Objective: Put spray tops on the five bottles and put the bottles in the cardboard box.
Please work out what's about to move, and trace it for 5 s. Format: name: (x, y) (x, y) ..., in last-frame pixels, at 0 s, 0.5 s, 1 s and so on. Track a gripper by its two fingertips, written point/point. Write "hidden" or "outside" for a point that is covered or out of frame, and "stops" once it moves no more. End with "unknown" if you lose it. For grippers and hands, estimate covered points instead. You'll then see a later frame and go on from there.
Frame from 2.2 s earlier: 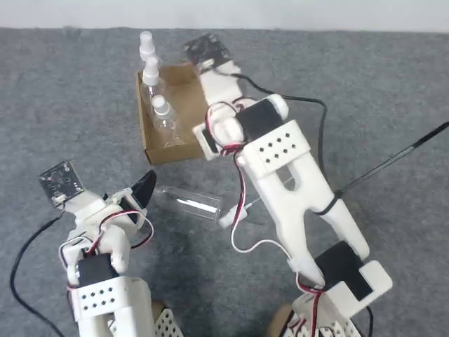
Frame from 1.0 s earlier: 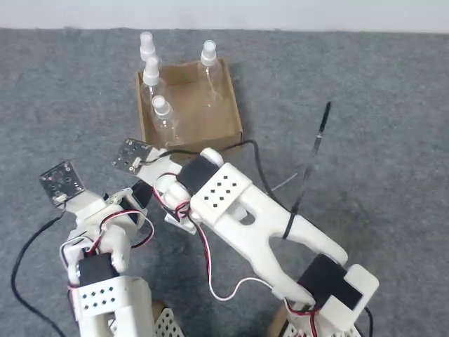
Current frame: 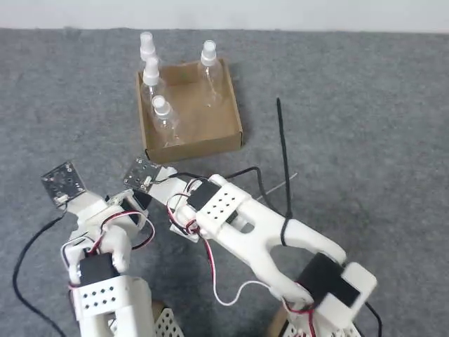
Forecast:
clear plastic bottle: hidden hidden hidden (192, 218) (209, 211) (239, 206) (276, 216) (298, 226) (300, 231) (300, 238) hidden
right gripper: (184, 220)/(201, 193) (184, 216)/(199, 193) (187, 218)/(199, 196) (195, 231)/(204, 207) (213, 226)/(221, 202) (243, 222)/(250, 198) (277, 231)/(286, 207) (296, 239)/(308, 217) (297, 243)/(313, 221) (295, 246)/(322, 224) (285, 246)/(312, 225)

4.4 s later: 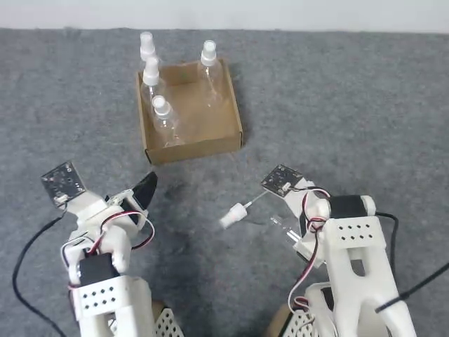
white spray top with tube: (250, 204) (250, 204) (250, 204) (250, 204) (250, 204) (250, 204) (250, 204) (250, 204) (250, 203) (248, 201) (234, 188)
left gripper: (107, 196)/(154, 171) (107, 196)/(154, 171) (107, 196)/(154, 171) (107, 196)/(154, 171) (107, 196)/(154, 171) (107, 196)/(154, 171) (107, 196)/(154, 171) (107, 196)/(154, 171) (103, 196)/(150, 170) (90, 195)/(136, 166) (89, 194)/(135, 166)
right gripper: (297, 246)/(325, 223) (288, 246)/(315, 225) (279, 246)/(306, 226) (278, 248)/(304, 227) (277, 249)/(302, 229) (274, 250)/(299, 230) (270, 249)/(292, 230) (266, 248)/(285, 231) (260, 244)/(279, 227) (248, 231)/(267, 214) (228, 222)/(246, 206)

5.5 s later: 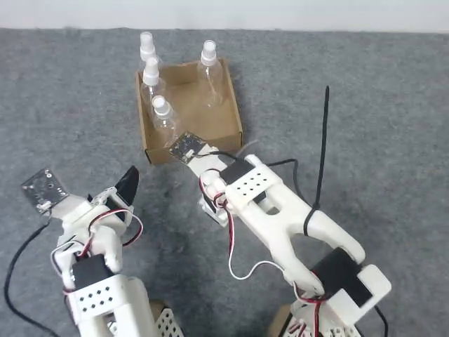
left gripper: (89, 194)/(135, 166) (89, 194)/(135, 166) (92, 194)/(138, 165) (98, 192)/(144, 164) (118, 194)/(165, 172) (145, 203)/(197, 192) (161, 201)/(199, 199) (173, 200)/(205, 203) (179, 200)/(209, 204) (188, 198)/(216, 208) (194, 194)/(219, 206)
right gripper: (216, 207)/(234, 191) (223, 208)/(241, 191) (235, 208)/(254, 193) (251, 208)/(272, 195) (265, 206)/(286, 195) (283, 200)/(306, 193) (290, 198)/(314, 192) (294, 198)/(318, 193) (295, 198)/(319, 193) (297, 197)/(321, 193) (300, 196)/(324, 192)

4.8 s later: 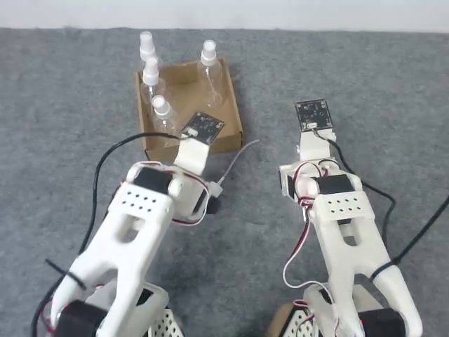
clear plastic bottle: (312, 197) (312, 197) (312, 197) (312, 197) (313, 196) (316, 195) (320, 194) stops
white spray top with tube: (222, 178) (222, 178) (224, 177) (226, 177) (229, 176) (233, 172) (237, 168) (237, 168) (236, 165) stops
left gripper: (192, 195)/(218, 208) (199, 191)/(220, 204) (203, 190)/(223, 203) (207, 189)/(225, 203) (211, 188)/(228, 203) (214, 187)/(233, 203) (216, 185)/(237, 202) (220, 181)/(240, 197) (221, 176)/(238, 190) (220, 173)/(235, 186) (220, 174)/(240, 190)
right gripper: (300, 196)/(324, 192) (300, 196)/(324, 192) (300, 196)/(324, 192) (300, 196)/(324, 192) (300, 196)/(325, 192) (304, 194)/(328, 192) (307, 193)/(332, 192) stops

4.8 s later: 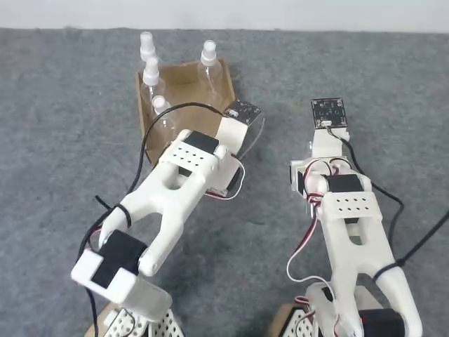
white spray top with tube: (237, 161) (237, 161) (237, 161) (237, 161) (236, 161) (237, 163) (237, 154) (237, 144) (217, 135) (188, 125) (162, 136)
left gripper: (220, 174)/(235, 187) (220, 174)/(247, 196) (219, 173)/(244, 194) (219, 173)/(237, 189) (225, 172)/(236, 179) (226, 176)/(234, 182) (224, 168)/(233, 173) (223, 159)/(232, 165) (205, 155)/(214, 160) (178, 155)/(189, 156) (160, 163)/(170, 161)

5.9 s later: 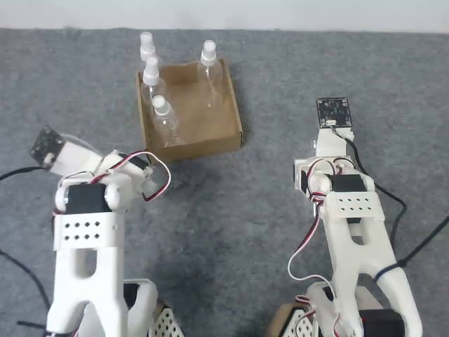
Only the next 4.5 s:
white spray top with tube: (117, 166) (109, 172) (100, 179) (94, 186) (91, 187) (92, 185) stops
left gripper: (130, 181)/(137, 173) (122, 184)/(127, 175) (113, 188)/(117, 178) (104, 194)/(106, 184) (101, 195)/(103, 183) (94, 199)/(101, 179) (86, 203)/(98, 175) (81, 203)/(98, 173) (79, 197)/(102, 176) (77, 194)/(108, 181)

